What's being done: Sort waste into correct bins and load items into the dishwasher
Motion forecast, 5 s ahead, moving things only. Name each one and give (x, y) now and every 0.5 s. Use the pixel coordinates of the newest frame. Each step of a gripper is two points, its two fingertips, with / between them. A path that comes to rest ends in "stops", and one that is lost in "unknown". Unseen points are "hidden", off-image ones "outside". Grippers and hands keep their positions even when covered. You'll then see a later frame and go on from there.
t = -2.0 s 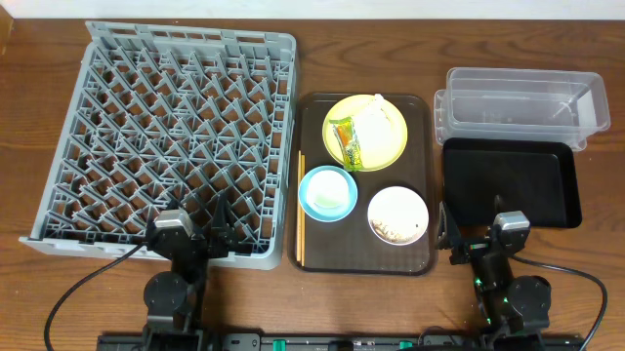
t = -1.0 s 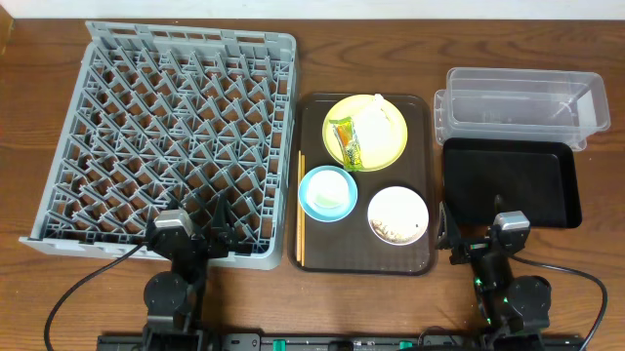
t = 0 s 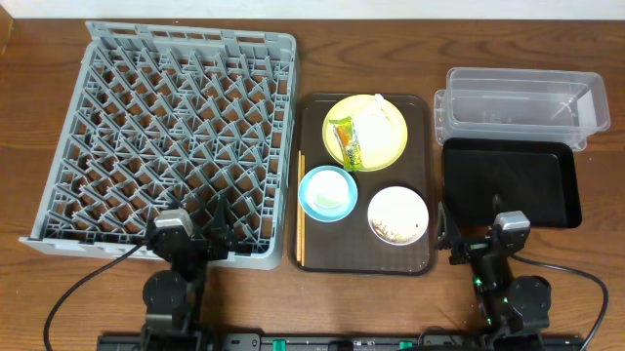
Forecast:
white paper napkin: (372, 122) (372, 122) (372, 122) (372, 122) (372, 122) (371, 118) (411, 117) (476, 117) (484, 113) stops
left gripper: (167, 197)/(222, 197) (152, 198)/(214, 200) stops
right gripper: (440, 203)/(496, 196) (445, 182)/(501, 177) (417, 145)/(430, 125) (390, 127)/(381, 97) (366, 137)/(366, 106) (368, 130)/(368, 114) (408, 123)/(408, 112) (472, 117)/(472, 105) (430, 109)/(423, 89) (361, 143)/(353, 118) (346, 151)/(349, 131)

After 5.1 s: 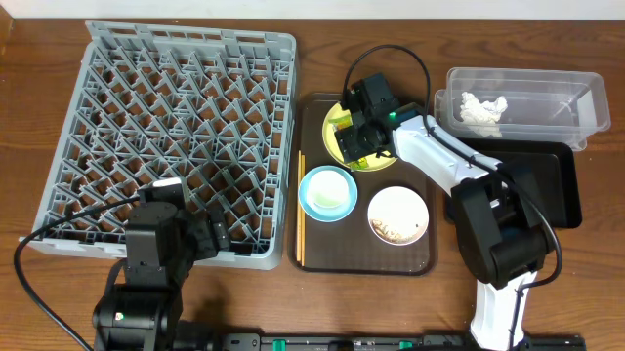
green and yellow snack wrapper: (350, 141) (370, 129) (420, 89) hidden hidden (525, 127) stops
right gripper: (346, 150)/(352, 133) (366, 135)/(370, 127) (415, 100)/(419, 90) (415, 126)/(420, 109) (414, 151)/(420, 128) (391, 189)/(400, 166) (371, 224)/(384, 210) (372, 225)/(384, 214) (370, 214)/(381, 207) (372, 225)/(385, 214) (370, 223)/(383, 213)

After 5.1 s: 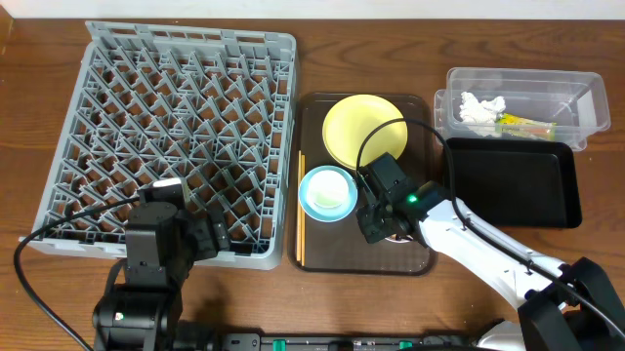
pinkish white bowl: (397, 214) (397, 214) (397, 214) (397, 213) (397, 212) (426, 167) (481, 167) (487, 162) (514, 163) (538, 168) (489, 170)
rice and food scraps: (395, 221) (395, 221) (395, 221) hidden hidden hidden (487, 176) (496, 174) (507, 189) (518, 192) (520, 192)
right gripper: (370, 222)/(383, 213) (370, 222)/(383, 213) (369, 220)/(381, 213) (371, 219)/(381, 213) (372, 218)/(381, 214) (401, 169)/(410, 164) (466, 150)/(472, 145) (488, 145)/(493, 138) (526, 148)/(531, 142) (554, 155)/(559, 149) (501, 153)/(506, 147)

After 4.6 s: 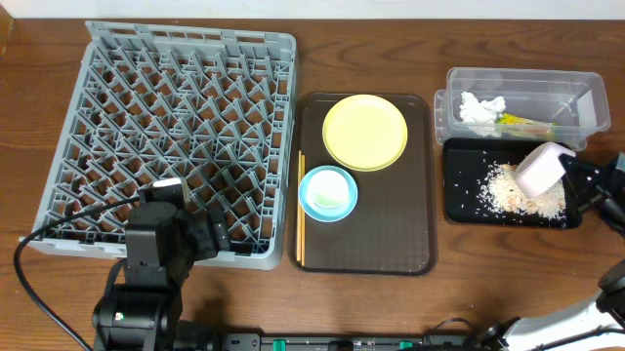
pinkish white bowl: (543, 170) (476, 170) (414, 136) (371, 117) (368, 129) stops
white cup: (327, 191) (327, 191) (327, 191) (327, 191) (327, 191) (327, 191) (342, 171) (358, 146) (351, 141) (339, 150) (335, 155)
left gripper: (154, 201)/(217, 203) (154, 201)/(217, 203) (154, 201)/(217, 203) (154, 201)/(217, 203) (154, 201)/(217, 203) (154, 201)/(217, 203) (154, 201)/(217, 203) (215, 174)/(250, 186) (286, 154)/(296, 163) (321, 160)/(330, 165) (333, 165)/(344, 171)
right gripper: (559, 157)/(564, 150) (486, 152)/(491, 146) (407, 139)/(407, 131) (352, 134)/(349, 125) (349, 144)/(349, 123) (341, 182)/(347, 165) (358, 161)/(361, 163) (373, 139)/(377, 145) (367, 133)/(372, 136) (357, 136)/(363, 140) (355, 138)/(361, 144)

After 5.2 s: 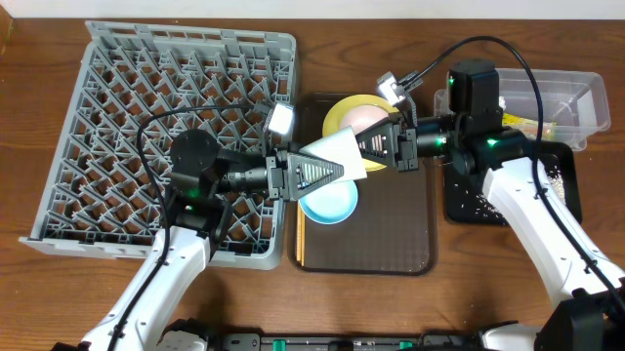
white cup: (333, 157) (334, 156) (287, 138) (233, 140) (191, 165) (186, 188) (186, 204) (195, 205) (197, 199) (197, 199) hidden
left gripper: (334, 166)/(345, 171) (335, 166)/(346, 173) (291, 144)/(300, 149) (237, 141)/(249, 149) (191, 159)/(209, 175) (183, 178)/(200, 196) (189, 186)/(204, 205) (198, 185)/(214, 204) (198, 179)/(215, 201) (197, 175)/(216, 199) (259, 164)/(264, 200)
right gripper: (353, 138)/(359, 145) (355, 137)/(361, 149) (360, 134)/(363, 143) (379, 141)/(384, 144) (395, 158)/(401, 157) (403, 160)/(408, 158) (399, 162)/(404, 159) (399, 162)/(404, 159) (399, 164)/(404, 160) (400, 165)/(405, 161) (429, 180)/(431, 154)

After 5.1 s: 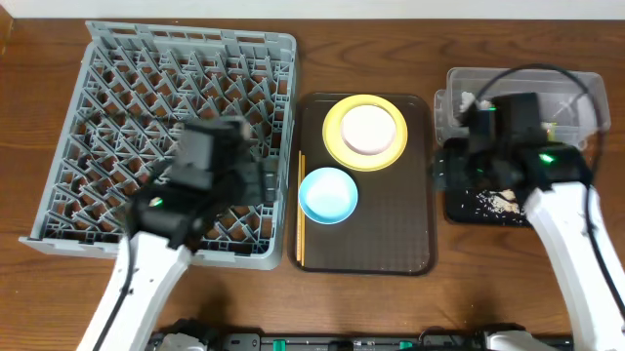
light blue bowl: (327, 195) hidden hidden hidden hidden (231, 122) (212, 125) (206, 144) (201, 152) hidden hidden
left gripper: (271, 162)/(273, 200) (326, 183)/(351, 212) (342, 193)/(365, 215) (343, 196)/(357, 214) (301, 164)/(312, 173) (232, 118)/(240, 113) (206, 118)/(213, 113) (193, 133)/(199, 126) (177, 142)/(184, 126) (230, 119)/(245, 114) (307, 94)/(337, 109)
right gripper: (435, 183)/(436, 153) (448, 188)/(450, 154) (451, 190)/(453, 155) (451, 190)/(453, 155) (452, 190)/(453, 155) (452, 191)/(454, 156) (452, 191)/(454, 156) (452, 191)/(454, 156) (452, 191)/(454, 156) (455, 194)/(457, 158) (459, 197)/(462, 162)

